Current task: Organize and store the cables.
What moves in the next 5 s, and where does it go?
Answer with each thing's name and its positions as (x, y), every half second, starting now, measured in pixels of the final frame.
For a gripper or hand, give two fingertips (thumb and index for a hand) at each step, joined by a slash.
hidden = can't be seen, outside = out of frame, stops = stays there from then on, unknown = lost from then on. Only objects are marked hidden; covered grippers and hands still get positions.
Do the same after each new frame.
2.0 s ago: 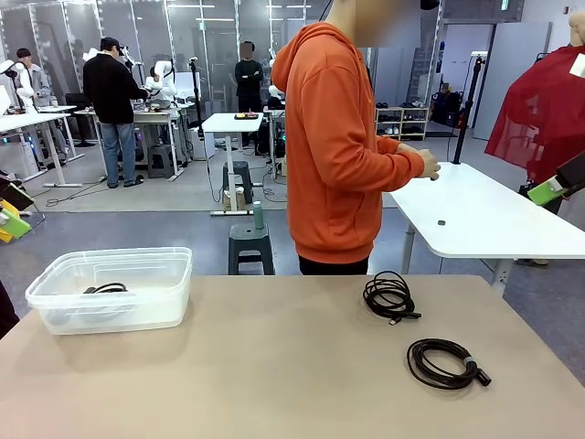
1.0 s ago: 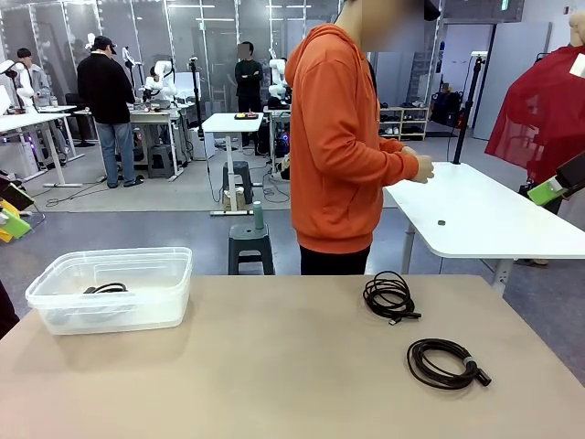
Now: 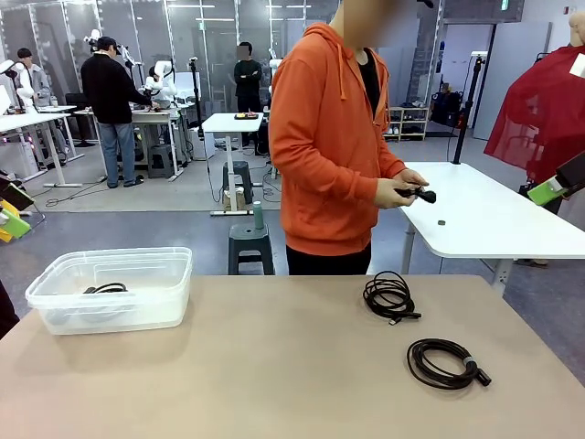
black power cable with plug: (413, 192) (379, 209) (349, 230) (335, 246) (298, 322) (283, 364) stops
hand on the left: (416, 187)/(413, 198) (375, 200)/(371, 216) (341, 224)/(340, 240) (325, 246)/(329, 259) (280, 313)/(268, 323) (273, 348)/(250, 366) (309, 304)/(295, 315) (330, 268)/(323, 273) (287, 269)/(282, 273) (290, 262)/(284, 264) (289, 258)/(283, 259)
hand on the right: (417, 181)/(428, 185) (385, 203)/(395, 212) (356, 225)/(367, 235) (335, 238)/(356, 254) (380, 251)/(384, 257) (374, 251)/(377, 256) (375, 257)/(379, 263) (378, 262)/(382, 268) (384, 265)/(390, 271) (384, 265)/(391, 271) (383, 256)/(394, 265)
robot's left gripper: (22, 232)/(29, 206) (22, 232)/(29, 206) (22, 232)/(29, 206) (22, 232)/(29, 206) (22, 232)/(29, 206) (22, 232)/(29, 206) (22, 232)/(29, 206) (22, 232)/(29, 206) (23, 233)/(30, 207) (86, 247)/(84, 227) (118, 264)/(105, 244)

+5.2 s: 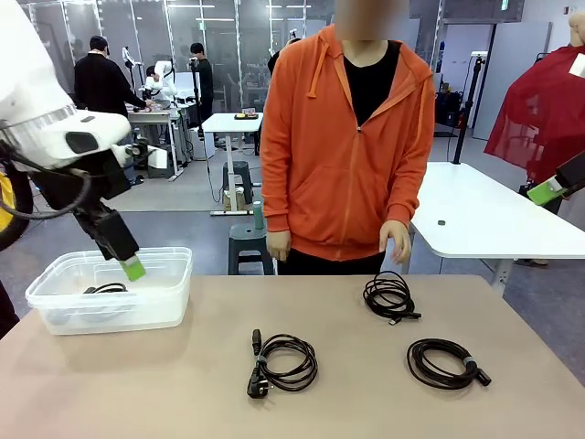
coiled black USB cable: (390, 298) (386, 293) (381, 284) (374, 254) (356, 173) (355, 151) (363, 151) (361, 157) (355, 162) (348, 166) (341, 166)
hand on the left: (284, 258)/(279, 259) (265, 255)/(262, 256) (252, 256)/(250, 256) (272, 254)/(269, 258) (322, 196)/(326, 210) (333, 145)/(346, 158) (341, 150)/(353, 158) (345, 153)/(358, 163) (351, 158)/(359, 165) (356, 161)/(357, 167) (351, 156)/(348, 165)
hand on the right: (382, 251)/(397, 262) (361, 264)/(376, 271) (355, 275)/(367, 281) (360, 239)/(363, 248) (365, 162)/(353, 174) (371, 145)/(355, 162) (376, 151)/(358, 167) (373, 159)/(358, 173) (366, 158)/(353, 172) (360, 157)/(350, 171) (356, 157)/(348, 169)
robot's left gripper: (135, 275)/(115, 255) (175, 314)/(141, 298) (218, 346)/(175, 335) (225, 349)/(181, 338) (231, 348)/(186, 340) (251, 345)/(207, 342) (258, 343)/(214, 341) (267, 353)/(222, 354) (276, 361)/(232, 365) stops

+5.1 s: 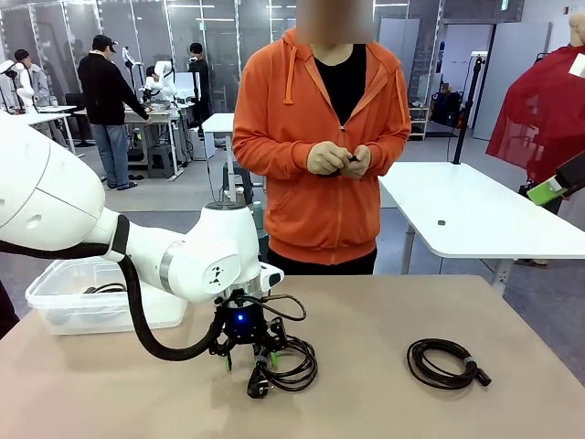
black power cable with plug: (283, 364) (280, 363) (276, 363) (264, 328) (248, 292) (239, 288) (221, 280) (181, 269) (140, 259) (104, 263) (98, 268)
coiled black USB cable: (340, 166) (344, 168) (350, 176) (355, 182) (358, 185) (356, 185) (352, 181) (352, 172) (353, 163) (348, 161) (346, 164)
small grey cable strap: (441, 222) (441, 222) (441, 222) (441, 222) (443, 222) (450, 223) (447, 218) (414, 195) (381, 172) (363, 163) (358, 166)
hand on the left: (350, 155)/(346, 165) (354, 159)/(353, 167) (361, 168)/(358, 176) (369, 173)/(366, 182) (376, 175)/(373, 183) (376, 176)/(372, 184) (371, 173)/(368, 180) (369, 163)/(368, 171) (367, 153)/(368, 162) (361, 153)/(364, 162) (356, 159)/(358, 167)
hand on the right: (356, 156)/(347, 168) (354, 157)/(350, 170) (361, 166)/(357, 178) (401, 191)/(403, 198) (437, 214)/(446, 217) (442, 220)/(451, 223) (435, 213)/(443, 217) (408, 191)/(412, 197) (381, 170)/(381, 176) (365, 160)/(361, 171) (361, 163)/(356, 174)
robot's left gripper: (274, 364)/(234, 367) (260, 366)/(253, 366) (261, 364)/(254, 365) (253, 330)/(246, 331) (237, 289)/(230, 289) (225, 276)/(219, 275) (225, 279)/(219, 278) (199, 270)/(193, 269) (139, 251)/(134, 250) (93, 258)/(87, 257) (79, 263)/(73, 262)

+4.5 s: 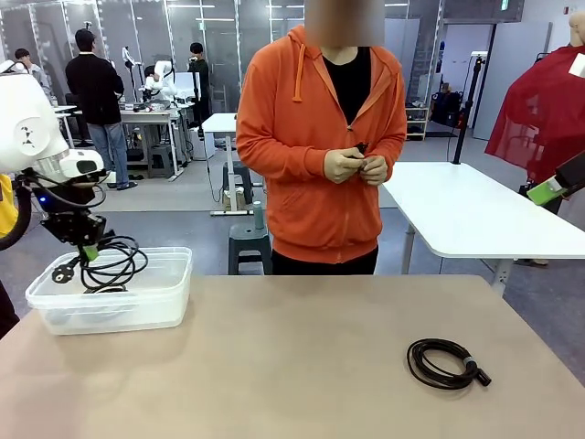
black power cable with plug: (104, 263) (98, 268) (97, 276) (98, 285) (98, 285) (101, 287) (106, 293) stops
coiled black USB cable: (348, 161) (346, 164) (345, 166) (344, 167) (344, 170) (346, 171) stops
small grey cable strap: (363, 163) (358, 166) (353, 169) (352, 169) (352, 170) (354, 172) (357, 173) stops
hand on the left: (361, 153)/(364, 162) (356, 159)/(358, 167) (352, 164)/(352, 172) (350, 165)/(350, 172) (351, 167)/(350, 176) (353, 169)/(353, 178) (356, 171)/(358, 179) (354, 168)/(355, 176) (352, 166)/(353, 173) (352, 166)/(353, 173) (356, 165)/(358, 173)
hand on the right: (365, 160)/(361, 171) (361, 163)/(356, 174) (357, 164)/(353, 173) (356, 164)/(351, 173) (354, 165)/(352, 174) (354, 167)/(356, 176) (356, 168)/(361, 177) (359, 167)/(360, 176) (360, 166)/(358, 176) (358, 166)/(357, 177) (363, 166)/(363, 176)
robot's left gripper: (93, 258)/(87, 257) (79, 263)/(73, 262) (84, 273)/(77, 273) (87, 288)/(82, 288) (86, 286)/(81, 286) (86, 280)/(79, 280) (93, 281)/(69, 282) (99, 273)/(62, 274) stops

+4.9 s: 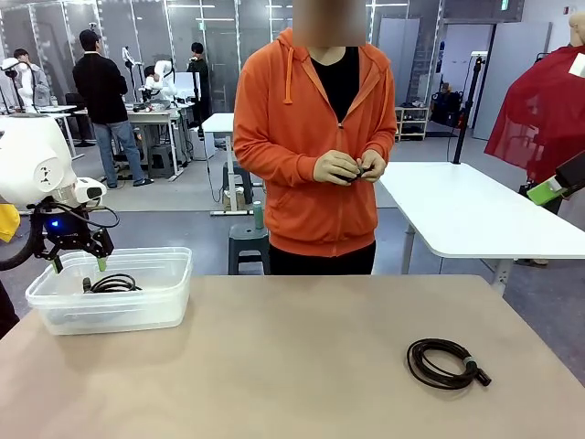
hand on the left: (356, 165)/(357, 173) (358, 165)/(361, 173) (363, 165)/(361, 173) (361, 165)/(362, 174) (359, 165)/(360, 173) (356, 165)/(357, 173) (354, 165)/(354, 173) (355, 165)/(356, 173) (359, 164)/(363, 175) (361, 164)/(359, 179) (351, 172)/(350, 184)
robot's left gripper: (100, 270)/(60, 271) (106, 258)/(68, 261) (106, 209)/(72, 212) (85, 188)/(52, 185) (70, 210)/(37, 201) (58, 248)/(30, 238) stops

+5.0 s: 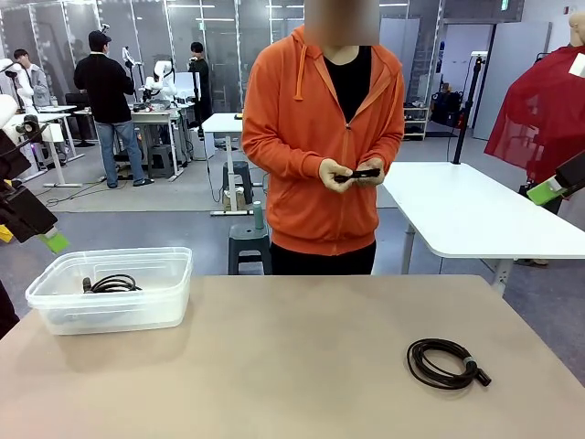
coiled black USB cable: (358, 174) (369, 170) (373, 178) (372, 193) (376, 227) (397, 277) (404, 306) (403, 306) (408, 310) stops
small grey cable strap: (355, 174) (362, 168) (365, 176) (363, 192) (359, 225) (378, 278) (383, 305) (383, 307) (388, 312) stops
hand on the left: (351, 172)/(350, 184) (358, 166)/(362, 176) (365, 170)/(367, 182) (362, 188)/(360, 198) (340, 218)/(344, 227) (276, 249)/(274, 254) (266, 234)/(261, 239) (267, 239)/(262, 244) (268, 240)/(262, 244) (259, 272)/(252, 276) (260, 272)/(253, 277)
hand on the right: (364, 167)/(357, 181) (378, 164)/(368, 179) (386, 172)/(375, 186) (387, 186)/(372, 191) (383, 222)/(395, 232) (406, 272)/(426, 282) (416, 302)/(435, 305) (417, 304)/(435, 308) (413, 293)/(431, 299) (380, 247)/(385, 252) (374, 252)/(379, 257)
robot's left gripper: (58, 248)/(30, 238) (72, 206)/(44, 203) (78, 208)/(61, 201) (81, 232)/(68, 220) stops
robot's right gripper: (558, 193)/(532, 199) (558, 193)/(532, 199) (558, 193)/(532, 199) (558, 193)/(532, 199) (558, 193)/(532, 199) (558, 193)/(532, 199) (558, 193)/(532, 199) (558, 193)/(532, 199) (558, 193)/(532, 199) (543, 241)/(505, 244) (519, 296)/(476, 298)

